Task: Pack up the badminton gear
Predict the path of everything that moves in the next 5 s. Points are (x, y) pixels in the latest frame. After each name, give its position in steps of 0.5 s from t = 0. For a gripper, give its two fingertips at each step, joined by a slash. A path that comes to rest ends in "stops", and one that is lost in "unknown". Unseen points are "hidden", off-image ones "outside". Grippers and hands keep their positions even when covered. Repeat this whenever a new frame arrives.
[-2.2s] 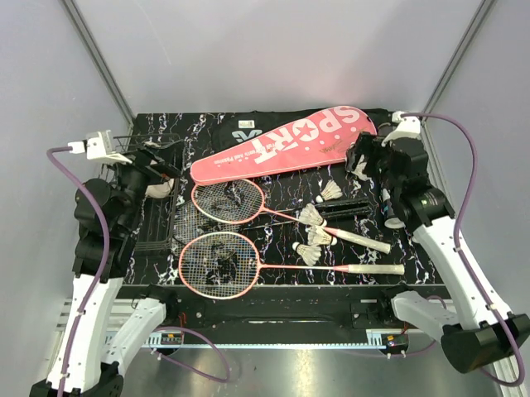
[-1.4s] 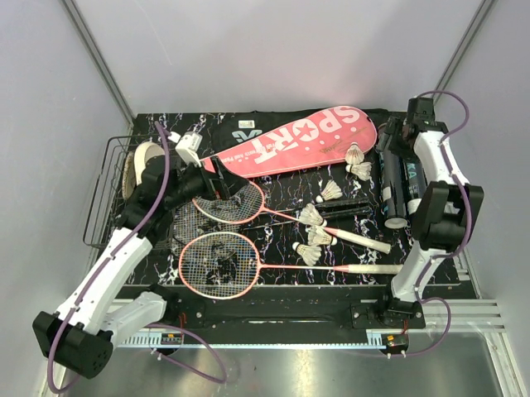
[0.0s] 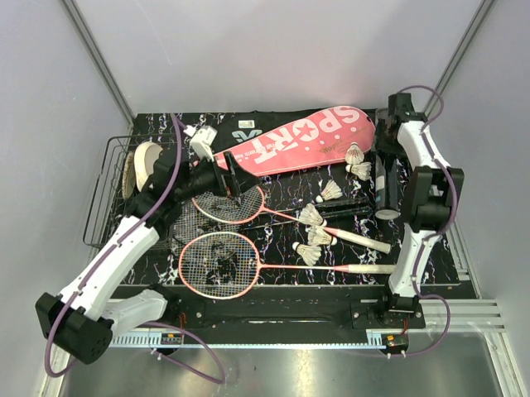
black shuttlecock tube: (386, 164) (317, 137) (299, 159) (296, 167) (292, 177) (289, 177) (290, 175) (285, 180) (268, 192) (250, 205) (250, 207)
clear round tube lid: (386, 112) (328, 58) (318, 86) (322, 88) hidden (330, 116) (331, 111) (327, 118) (317, 136) (306, 154) (307, 158)
robot's left gripper: (242, 178)/(261, 180) (283, 164)/(300, 164) (290, 171)/(305, 171) (284, 183)/(296, 188) (278, 186)/(291, 192) (279, 184)/(292, 190) (282, 183)/(296, 188) (290, 177)/(304, 182) (255, 188)/(269, 202) (254, 197)/(264, 216) (255, 200)/(264, 220)
robot's right gripper: (378, 154)/(396, 156) (314, 128)/(326, 135) (300, 146)/(306, 156) (308, 128)/(320, 138) (310, 143)/(325, 152) (306, 145)/(317, 160) (303, 145)/(309, 157) (300, 150)/(306, 163) (321, 153)/(336, 154) (311, 165)/(317, 161) (310, 169)/(315, 165)

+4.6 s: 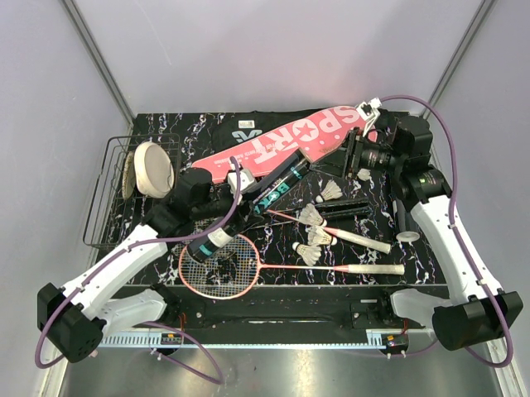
clear round tube lid: (305, 155) (308, 159) (313, 162) (309, 160) (312, 170) (315, 175) (314, 174) (313, 172) (312, 171) (322, 169) (337, 169)
robot's right gripper: (311, 166)/(316, 162) (310, 170)/(313, 167) (307, 168)/(307, 168) (341, 150)/(341, 150) (317, 159)/(322, 157) (315, 166)/(318, 165) (312, 171)/(314, 169) (312, 175)/(314, 174) (309, 173)/(309, 173) (324, 163)/(324, 163) (341, 154)/(341, 154)

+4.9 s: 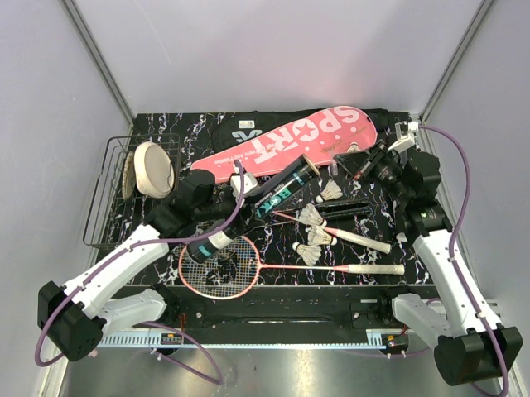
black shuttlecock tube: (253, 208) (232, 185) (228, 181) (228, 182) (230, 184) (232, 188) (239, 197) (248, 207) stops
clear round tube lid: (334, 166) (356, 185) (339, 190) (312, 191) (300, 191) stops
white feather shuttlecock: (312, 217) (312, 217) (312, 217) (312, 217) (312, 217) (311, 214) (336, 170) (333, 150) (321, 153) (323, 156) (313, 165)
robot's left gripper: (253, 201)/(264, 220) (223, 172)/(244, 184) (222, 174)/(243, 185) (222, 175)/(242, 186) (225, 176)/(245, 188) (230, 179)/(249, 192) (236, 189)/(252, 206) (249, 199)/(259, 221) stops
robot's right gripper: (337, 156)/(337, 156) (362, 181)/(362, 181) (303, 172)/(303, 172) (286, 186)/(304, 181) (305, 204)/(324, 201) (316, 207)/(320, 206) (344, 166)/(344, 166) (338, 147)/(338, 147) (329, 147)/(329, 147) (330, 151)/(330, 151) (318, 163)/(318, 163)

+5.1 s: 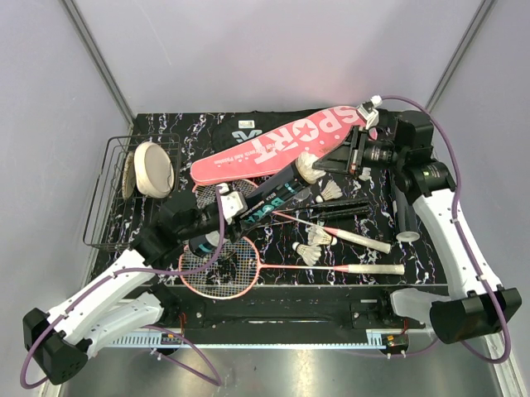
black shuttlecock tube: (253, 208) (249, 207) (239, 199) (217, 181) (215, 178) (215, 178) (218, 179) (236, 201) (244, 216) (245, 224) (243, 226)
white feather shuttlecock: (307, 252) (307, 252) (307, 252) (307, 252) (307, 252) (310, 250) (306, 247) (324, 199) (320, 197) hidden hidden
robot's left gripper: (250, 199)/(260, 222) (251, 202)/(260, 224) (240, 193)/(254, 211) (209, 173)/(231, 183) (206, 171)/(230, 179) (207, 171)/(230, 179) (209, 171)/(232, 180) (231, 196)/(243, 216) (243, 207)/(250, 230) (248, 215)/(252, 239) (245, 215)/(250, 238)
robot's right gripper: (313, 165)/(314, 166) (285, 187)/(295, 188) (314, 160)/(329, 165) (313, 223)/(330, 234) (299, 236)/(312, 250) (303, 238)/(318, 252) (302, 245)/(303, 246) (311, 199)/(311, 199) (323, 203)/(323, 203) (305, 210)/(312, 205) (276, 210)/(285, 210)

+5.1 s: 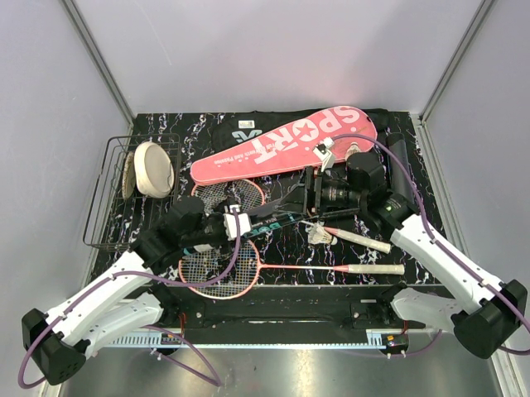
black shuttlecock tube: (243, 226) (238, 204) (237, 201) (242, 205) (244, 207) (245, 209) (246, 210) (247, 212) (247, 214) (245, 213) (244, 217)
white feather shuttlecock: hidden (330, 192) (330, 192) (330, 192) (330, 190) (331, 181) (332, 172) (325, 173) (311, 183) hidden hidden
robot's left gripper: (244, 214)/(250, 238) (228, 195)/(241, 214) (225, 193)/(239, 212) (234, 196)/(246, 217) (236, 198)/(248, 219) (238, 201)/(249, 222) (239, 201)/(250, 222) (241, 203)/(251, 225) (241, 204)/(251, 226) (239, 202)/(250, 224) (239, 208)/(248, 230)
robot's right gripper: (274, 207)/(285, 208) (308, 172)/(328, 179) (339, 173)/(355, 182) (330, 176)/(344, 180) (326, 179)/(333, 181) (324, 185)/(324, 185) (339, 155)/(339, 155) (317, 169)/(317, 169) (297, 177)/(303, 179) (292, 184)/(296, 186) (273, 197)/(280, 198)

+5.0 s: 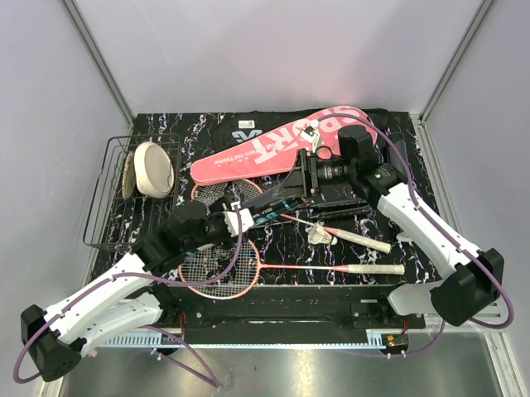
black shuttlecock tube: (244, 218) (246, 213) (227, 186) (208, 171) (205, 170) (220, 185) (236, 205) (240, 212) (245, 220) (243, 222) (240, 224)
clear round tube lid: hidden hidden (300, 191) (300, 191) (301, 191) (311, 187) (318, 186) (310, 195) (303, 203) (294, 202) (284, 199)
robot's left gripper: (239, 208)/(248, 230) (237, 205)/(248, 226) (219, 190)/(236, 206) (191, 173)/(215, 182) (192, 173)/(216, 182) (210, 183)/(229, 200) (234, 202)/(244, 224) (239, 211)/(247, 233) (238, 212)/(246, 235) (236, 213)/(245, 236) (238, 218)/(248, 240)
robot's right gripper: (273, 197)/(280, 198) (280, 188)/(290, 189) (314, 148)/(326, 153) (286, 191)/(298, 190) (289, 195)/(296, 193) (300, 199)/(300, 199) (308, 194)/(308, 194) (305, 204)/(305, 204) (298, 205)/(298, 205) (295, 204)/(295, 204) (284, 203)/(281, 204)

